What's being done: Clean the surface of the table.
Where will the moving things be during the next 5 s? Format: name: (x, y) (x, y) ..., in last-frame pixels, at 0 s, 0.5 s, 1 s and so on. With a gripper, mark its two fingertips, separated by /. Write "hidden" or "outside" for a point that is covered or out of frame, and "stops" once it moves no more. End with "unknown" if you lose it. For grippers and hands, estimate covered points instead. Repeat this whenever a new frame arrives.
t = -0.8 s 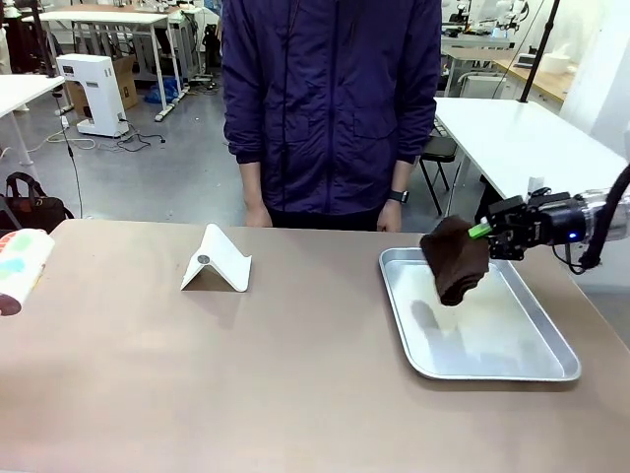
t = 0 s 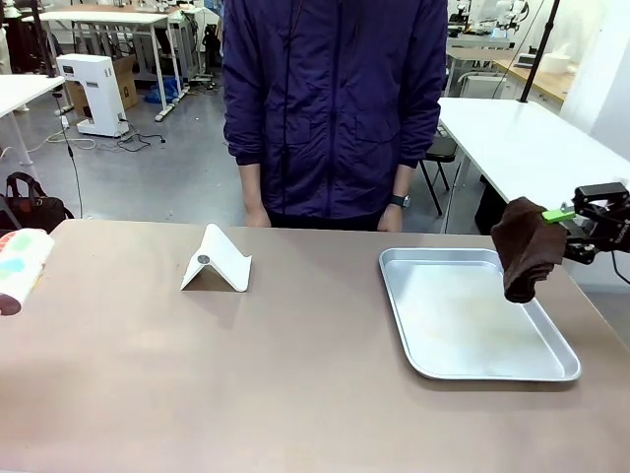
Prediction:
pink lint roller with black handle: (10, 269) (10, 269) (10, 269) (12, 267) (15, 264) (82, 226) (190, 209) (229, 224) (233, 237) (232, 241) (227, 245)
brown cloth: (528, 246) (527, 252) (527, 252) (520, 250) (513, 247) (438, 228) (353, 248) (329, 279) (336, 298) (337, 303) (335, 305)
robot's left gripper: outside outside outside outside outside outside/(2, 227) (190, 186)/(182, 197) (213, 218)/(202, 224) (220, 220)/(209, 226) (220, 220)/(210, 226) (216, 229)/(205, 234)
robot's right gripper: (535, 223)/(538, 216) (534, 230)/(536, 223) (534, 229)/(536, 222) (534, 229)/(536, 222) (531, 229)/(534, 222) (441, 202)/(442, 195) (336, 220)/(333, 214) (322, 274)/(318, 270) (348, 283)/(343, 280) (349, 284)/(344, 281) (342, 291)/(338, 288)

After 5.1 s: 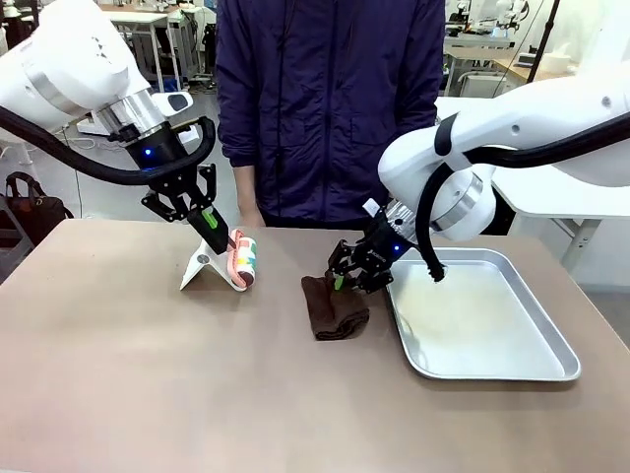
robot's left gripper: (216, 228)/(206, 233) (222, 218)/(212, 223) (217, 226)/(208, 230) (220, 232)/(210, 236) (230, 221)/(193, 237) (222, 220)/(189, 235) (211, 212)/(168, 232) (191, 205)/(152, 232) (112, 221)/(92, 260) (67, 200)/(77, 246) (82, 193)/(90, 233)
robot's right gripper: (339, 293)/(334, 290) (334, 299)/(329, 296) (333, 299)/(328, 296) (333, 299)/(328, 296) (344, 304)/(319, 286) (341, 304)/(317, 288) (346, 303)/(314, 281) (363, 282)/(327, 269) (398, 259)/(363, 234) (477, 274)/(468, 229) (520, 267)/(525, 220)

